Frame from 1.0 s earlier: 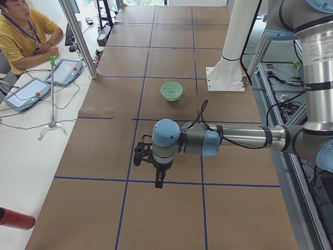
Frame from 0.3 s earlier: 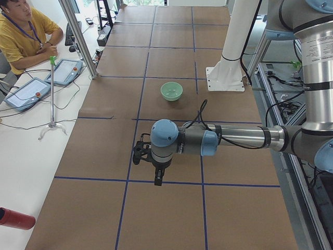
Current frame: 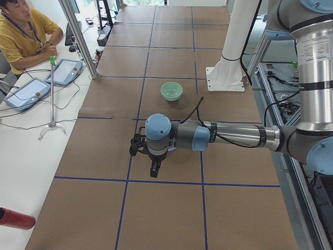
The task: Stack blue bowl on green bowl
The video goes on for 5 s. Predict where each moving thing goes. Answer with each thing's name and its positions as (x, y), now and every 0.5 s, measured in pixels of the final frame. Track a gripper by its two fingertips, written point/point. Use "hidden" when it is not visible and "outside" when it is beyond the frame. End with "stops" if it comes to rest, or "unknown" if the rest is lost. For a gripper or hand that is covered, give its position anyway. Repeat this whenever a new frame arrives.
blue bowl: (168, 142) (168, 142) (168, 142) (168, 142) (168, 142) (168, 126) (166, 105) (167, 94) (169, 83) (169, 87) (170, 89)
robot's left gripper: (156, 173)/(160, 155) (156, 156)/(159, 141) (160, 155)/(162, 141) (166, 156)/(166, 142) (168, 152)/(168, 148) (168, 143)/(168, 142) (167, 114)/(167, 114) (171, 93)/(171, 92) (172, 91)/(172, 91) (172, 95)/(172, 94) (173, 97)/(173, 96)

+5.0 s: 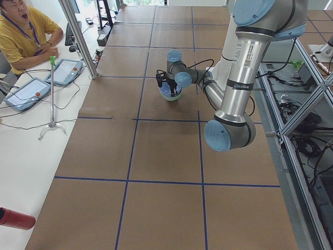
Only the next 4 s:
robot's left gripper: (173, 97)/(173, 96) (174, 98)/(172, 91) (166, 106)/(167, 94) (152, 140)/(159, 127) (156, 181)/(164, 164) (160, 188)/(167, 170) stops

